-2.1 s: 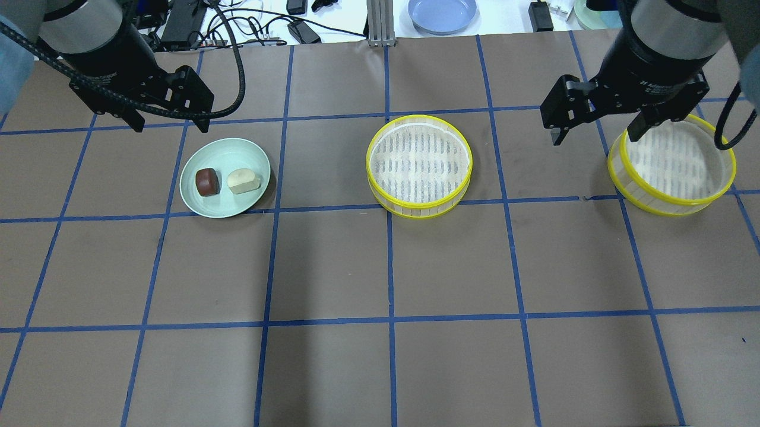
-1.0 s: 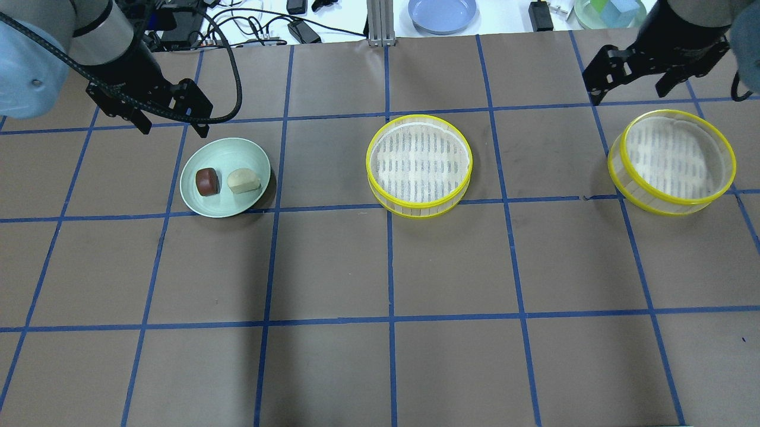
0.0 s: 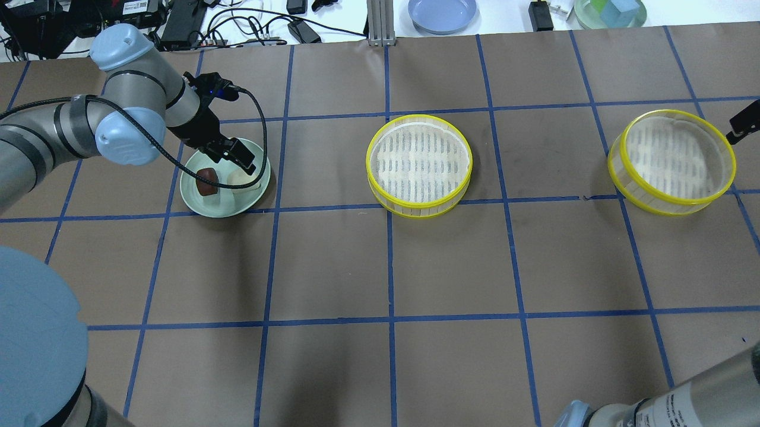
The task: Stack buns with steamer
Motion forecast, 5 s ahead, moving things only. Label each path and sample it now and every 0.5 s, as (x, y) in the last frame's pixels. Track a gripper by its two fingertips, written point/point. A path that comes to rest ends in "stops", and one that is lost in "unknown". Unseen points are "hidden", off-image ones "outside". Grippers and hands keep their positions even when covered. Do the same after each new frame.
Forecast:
white bun: (243, 180) (243, 180) (244, 178) (250, 165) (284, 146) (349, 135) (381, 150) (389, 161) (384, 167) stops
yellow-rimmed steamer tray: (672, 163) (672, 163) (673, 163) (682, 168) (691, 167) (691, 154) (674, 145) (659, 136) (641, 129) (560, 126) (484, 134)
robot's left gripper: (220, 159)/(251, 170) (231, 173)/(256, 182) (240, 179)/(246, 181) (237, 162)/(238, 162) (278, 136)/(279, 136) (347, 132)/(349, 131) (385, 147)/(386, 145) (385, 158)/(394, 148) (375, 157)/(399, 127) (322, 138)/(353, 109) (230, 137)/(272, 121)
robot's right gripper: (737, 134)/outside (728, 156)/outside (724, 165)/(748, 161) (735, 163)/(739, 162) (756, 146)/outside (754, 141)/(759, 140) (733, 135)/(738, 134) (723, 132)/(729, 132) (708, 127)/(714, 127) (625, 125)/(630, 126) (530, 146)/(534, 147)

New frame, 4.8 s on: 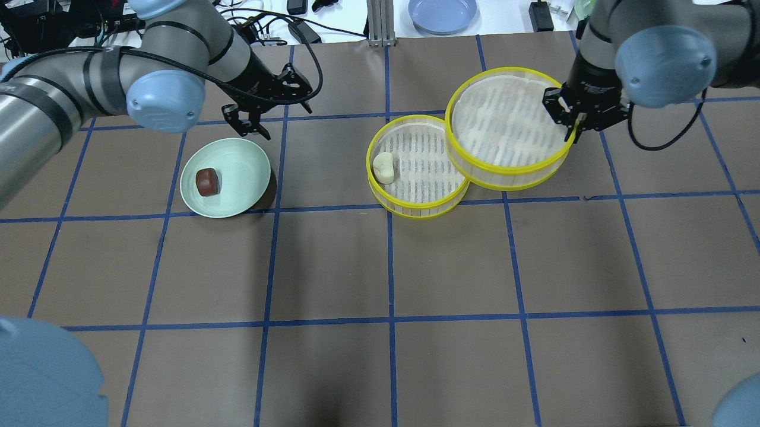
brown bun: (207, 181) (207, 181) (207, 181) (207, 181) (208, 180) (223, 160) (243, 135) (267, 120) (305, 114) (358, 123) (384, 136)
yellow-rimmed steamer tray: (511, 128) (453, 140) (425, 143) (421, 149) stops
robot's left gripper: (272, 136)/(308, 112) (200, 143)/(245, 135) (181, 174)/(223, 169) (192, 187)/(228, 183) (205, 189)/(223, 187) (216, 165)/(223, 163) (247, 140)/(251, 138) (274, 122)/(279, 119) (309, 116)/(313, 113) (368, 128)/(372, 124) (390, 140)/(396, 135)
robot's right gripper: (571, 137)/(576, 138) (499, 156)/(503, 157) (477, 159)/(481, 160) (476, 164)/(480, 165) (475, 166)/(479, 167) (474, 163)/(478, 164) (474, 162)/(478, 163) (471, 161)/(478, 163) (465, 143)/(494, 152) (503, 120)/(556, 135) (532, 112)/(602, 129)

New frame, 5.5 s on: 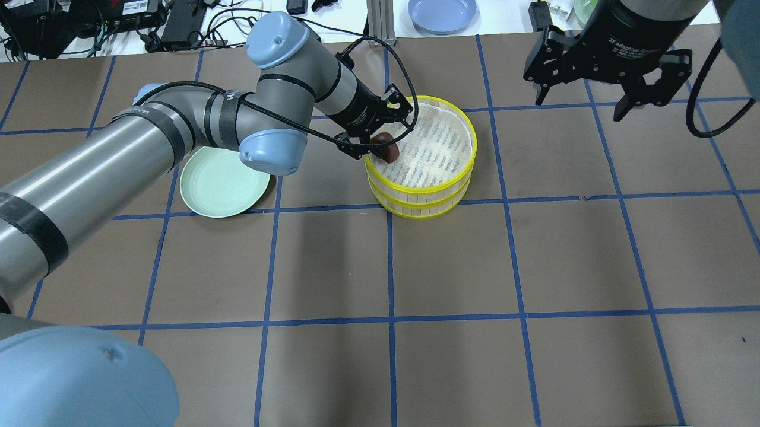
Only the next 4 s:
robot's left gripper: (380, 155)/(411, 127) (385, 156)/(417, 123) (362, 147)/(402, 121) (271, 131)/(320, 120) (178, 128)/(234, 122) (160, 137)/(219, 130) stops
robot's right gripper: (540, 95)/(609, 106) (536, 92)/(604, 93) (535, 101)/(601, 98) (525, 109)/(590, 107) (528, 108)/(593, 105) stops

